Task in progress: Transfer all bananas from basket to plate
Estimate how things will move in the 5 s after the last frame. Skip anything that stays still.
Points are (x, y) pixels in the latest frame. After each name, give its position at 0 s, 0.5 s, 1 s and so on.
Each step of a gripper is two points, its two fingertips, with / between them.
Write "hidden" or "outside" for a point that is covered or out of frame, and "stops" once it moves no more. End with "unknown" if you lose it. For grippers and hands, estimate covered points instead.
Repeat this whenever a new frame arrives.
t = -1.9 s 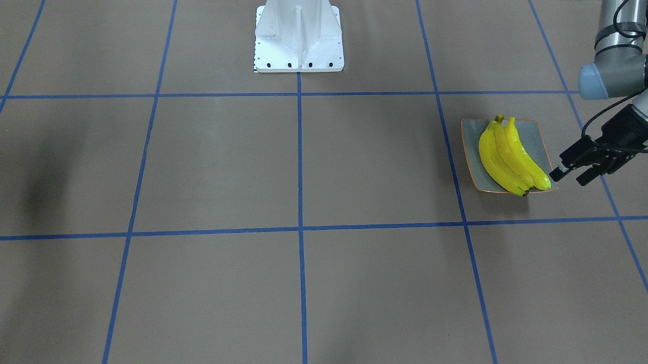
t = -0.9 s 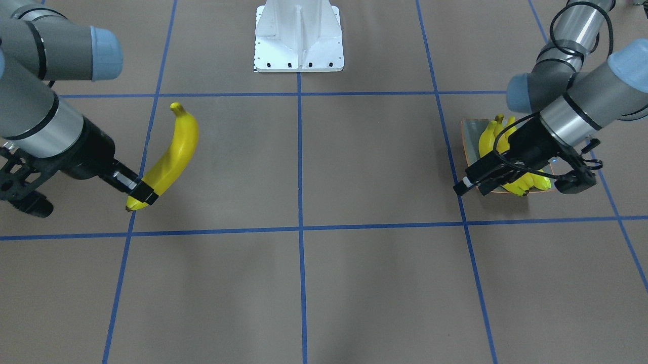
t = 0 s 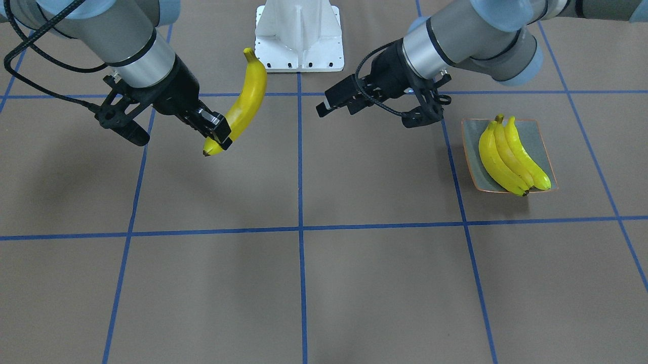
yellow banana: (247, 104) (262, 97) (273, 92) (275, 91) (276, 90) (277, 89) (278, 91) (288, 97) (307, 104) (333, 112) (403, 128)
robot's left gripper: (349, 113)/(321, 115) (318, 89)/(287, 90) (313, 86)/(282, 85) (303, 85)/(271, 84) (298, 81)/(266, 79) (292, 81)/(262, 78) (282, 82)/(266, 81) (284, 80)/(268, 79) (288, 83)/(273, 83) (335, 100)/(323, 101) (411, 116)/(404, 120)
robot's right gripper: (227, 146)/(214, 139) (259, 134)/(244, 130) (263, 134)/(249, 131) (268, 130)/(253, 128) (268, 130)/(253, 128) (268, 128)/(253, 128) (268, 127)/(253, 127) (273, 126)/(250, 125) (276, 123)/(240, 122) (249, 138)/(214, 134) (207, 160)/(175, 152)

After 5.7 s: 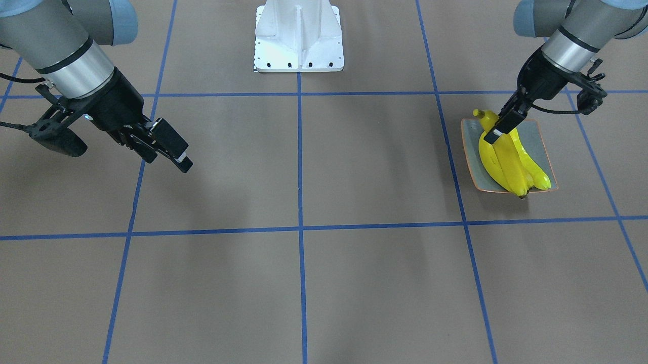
yellow banana: (505, 152) (509, 162) (508, 156) (515, 152) (527, 149) (538, 145) (542, 148) (537, 147) (520, 145) (515, 145) (514, 145)
robot's left gripper: (489, 135)/(486, 142) (493, 146)/(490, 154) (496, 146)/(491, 152) (517, 127)/(508, 130) (535, 130)/(525, 130) (542, 138)/(529, 135) (549, 144)/(535, 139) (548, 148)/(533, 141) (530, 146)/(516, 138) stops

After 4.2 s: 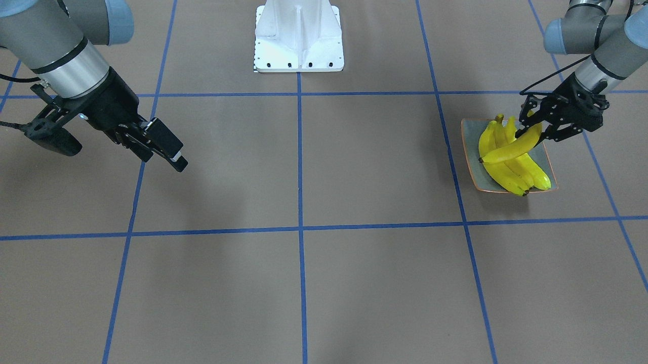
robot's left gripper: (530, 145)/(516, 137) (532, 145)/(518, 137) (541, 148)/(515, 133) (543, 147)/(513, 129) (559, 152)/(525, 136) (594, 163)/(555, 147) outside/(624, 142) outside outside outside outside
robot's right gripper: (184, 168)/(152, 160) (184, 168)/(152, 159) (184, 167)/(153, 159) (179, 168)/(148, 160) (113, 175)/(75, 172) (15, 174)/outside outside outside outside outside outside

